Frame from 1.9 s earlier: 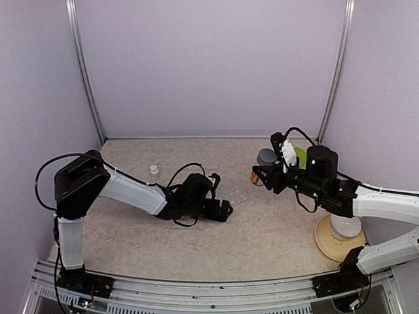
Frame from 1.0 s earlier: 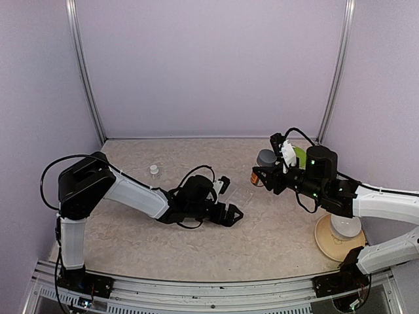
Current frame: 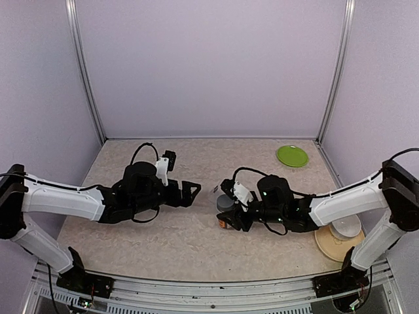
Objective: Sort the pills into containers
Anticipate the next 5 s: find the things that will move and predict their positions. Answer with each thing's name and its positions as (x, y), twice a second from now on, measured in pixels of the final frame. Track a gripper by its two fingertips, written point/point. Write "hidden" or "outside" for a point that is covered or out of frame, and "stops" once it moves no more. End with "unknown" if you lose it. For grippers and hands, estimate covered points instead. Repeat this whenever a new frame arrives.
pill bottle with orange and white label: (227, 215) (223, 218) (220, 222) stops
grey bottle cap: (226, 203) (223, 207) (220, 212) stops
robot's left gripper: (177, 183)/(200, 187) (171, 182)/(193, 187) (174, 181)/(196, 190) (192, 172)/(210, 188) (218, 175)/(228, 198) (223, 193)/(227, 215) (224, 199)/(226, 217) (223, 200)/(224, 220) (223, 203)/(224, 221) stops
robot's right gripper: (218, 216)/(226, 204) (210, 226)/(218, 213) (208, 225)/(219, 207) (223, 208)/(239, 183) (250, 200)/(271, 178) (255, 201)/(276, 179) (253, 204)/(274, 181) (251, 206)/(271, 184) (251, 206)/(272, 184) (250, 207)/(271, 185) (248, 209)/(267, 186)

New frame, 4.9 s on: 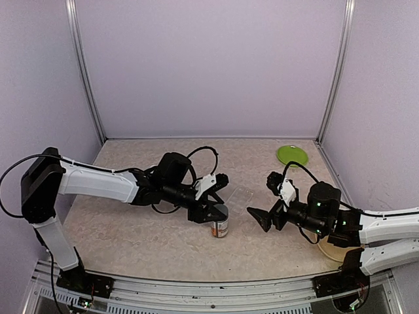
pill bottle with orange and white label: (220, 223) (224, 222) (228, 222) (231, 221) (231, 220) (233, 214) (235, 206) (239, 197) (238, 195) (236, 198) (238, 195)
grey bottle cap: (220, 212) (222, 209) (223, 208) (223, 207) (223, 206) (225, 200) (228, 192) (232, 182) (230, 180) (228, 183) (231, 180)
robot's left gripper: (223, 205)/(225, 218) (229, 196)/(228, 211) (230, 199)/(225, 217) (230, 194)/(223, 214) (230, 196)/(222, 216) (231, 195)/(223, 216) (233, 177)/(234, 192) (234, 168)/(243, 182) (237, 166)/(248, 186) (241, 166)/(249, 188) (240, 164)/(249, 186)
robot's right gripper: (248, 209)/(267, 186) (244, 222)/(254, 192) (246, 235)/(245, 201) (242, 243)/(230, 211) (234, 237)/(223, 217) (232, 234)/(223, 219) (231, 213)/(231, 198) (234, 201)/(239, 188) (232, 203)/(236, 189) (228, 208)/(232, 194) (231, 204)/(236, 191)

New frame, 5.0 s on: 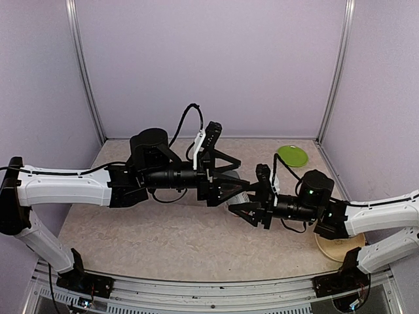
pill bottle with orange and white label: (237, 196) (247, 188) (257, 177) (249, 186) (242, 195) (240, 196) (251, 183) (251, 186) (249, 191) stops
grey bottle cap: (230, 181) (241, 173) (253, 162) (244, 170) (235, 179) (232, 181) (246, 167) (246, 171) (243, 177) stops
robot's right gripper: (230, 205)/(235, 191) (239, 197)/(244, 184) (250, 185)/(258, 175) (242, 202)/(245, 189) (232, 214)/(233, 200) (232, 206)/(236, 193) (244, 193)/(250, 181) (245, 197)/(250, 184) (243, 202)/(247, 189) stops

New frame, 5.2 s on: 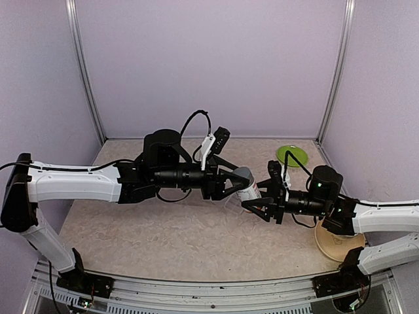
grey bottle cap: (242, 177) (242, 177) (238, 174) (229, 167) (220, 160) (194, 173) (185, 189) (180, 195) hidden hidden hidden
robot's left gripper: (241, 172)/(248, 183) (241, 172)/(247, 181) (238, 171)/(246, 179) (234, 173)/(243, 178) (216, 159)/(228, 162) (189, 172)/(202, 173) (178, 188)/(191, 189) (173, 192)/(186, 194) (168, 196)/(180, 197) stops

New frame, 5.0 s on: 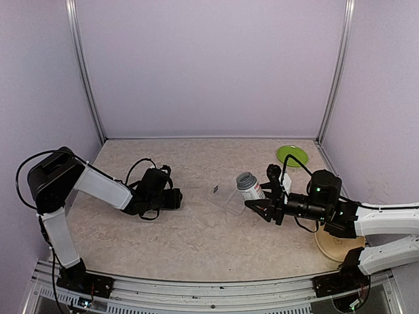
pill bottle with orange and white label: (251, 191) (250, 192) (250, 192) (251, 191) (255, 194) (260, 198) (264, 202) (264, 207) (263, 211) (261, 212) (260, 214)
robot's left gripper: (165, 196)/(181, 196) (168, 193)/(186, 193) (185, 185)/(203, 186) (199, 188)/(216, 190) (208, 194)/(221, 196) (214, 201)/(226, 204) (214, 203)/(226, 205) (202, 183)/(219, 187) (183, 190)/(202, 196) (180, 192)/(199, 198) (180, 191)/(198, 197)
robot's right gripper: (246, 202)/(252, 189) (246, 203)/(252, 190) (246, 203)/(252, 190) (246, 203)/(253, 190) (250, 202)/(258, 191) (255, 207)/(264, 198) (261, 211)/(270, 203) (260, 216)/(270, 209) (260, 221)/(270, 214) (259, 225)/(268, 218) (257, 223)/(267, 216)

